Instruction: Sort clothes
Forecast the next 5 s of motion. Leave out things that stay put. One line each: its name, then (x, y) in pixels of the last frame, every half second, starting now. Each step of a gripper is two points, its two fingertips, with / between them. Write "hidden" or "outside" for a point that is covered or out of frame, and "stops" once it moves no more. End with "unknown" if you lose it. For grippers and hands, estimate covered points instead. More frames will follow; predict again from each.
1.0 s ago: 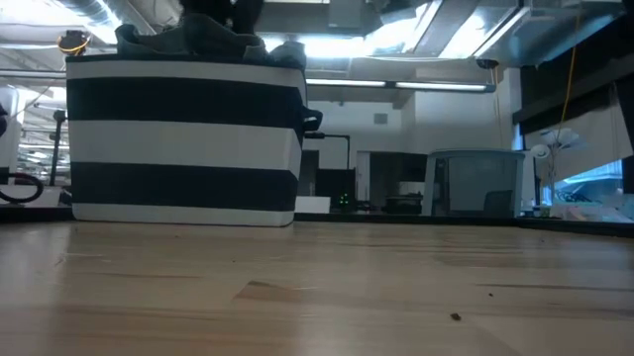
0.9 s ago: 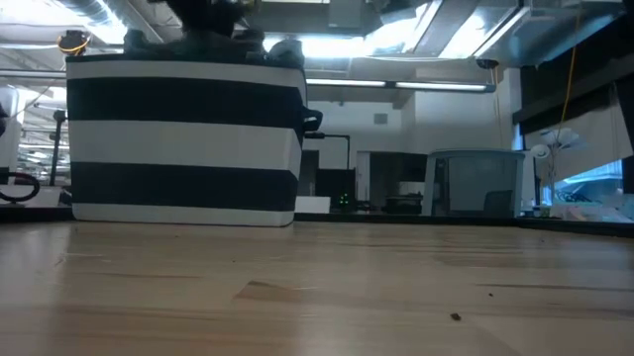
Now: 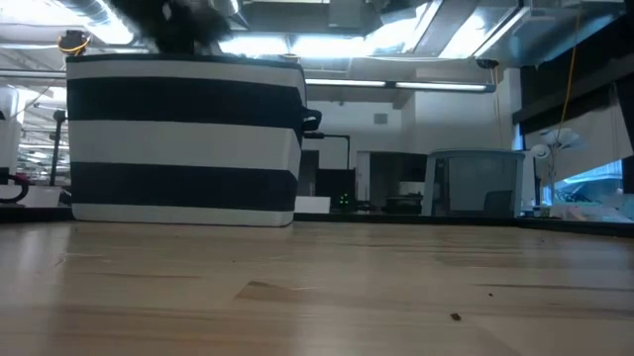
robot's left gripper: (210, 141)/(222, 142) (208, 49)/(218, 43) (238, 2)/outside outside outside (203, 51)/(203, 51) (173, 70)/(173, 70) (161, 86)/(161, 86) (152, 72)/(152, 72) stops
robot's right gripper: outside outside outside outside (453, 24)/(438, 23) (459, 76)/(450, 71) (482, 93)/(481, 93) (497, 94)/(497, 93) (509, 79)/(508, 79) stops

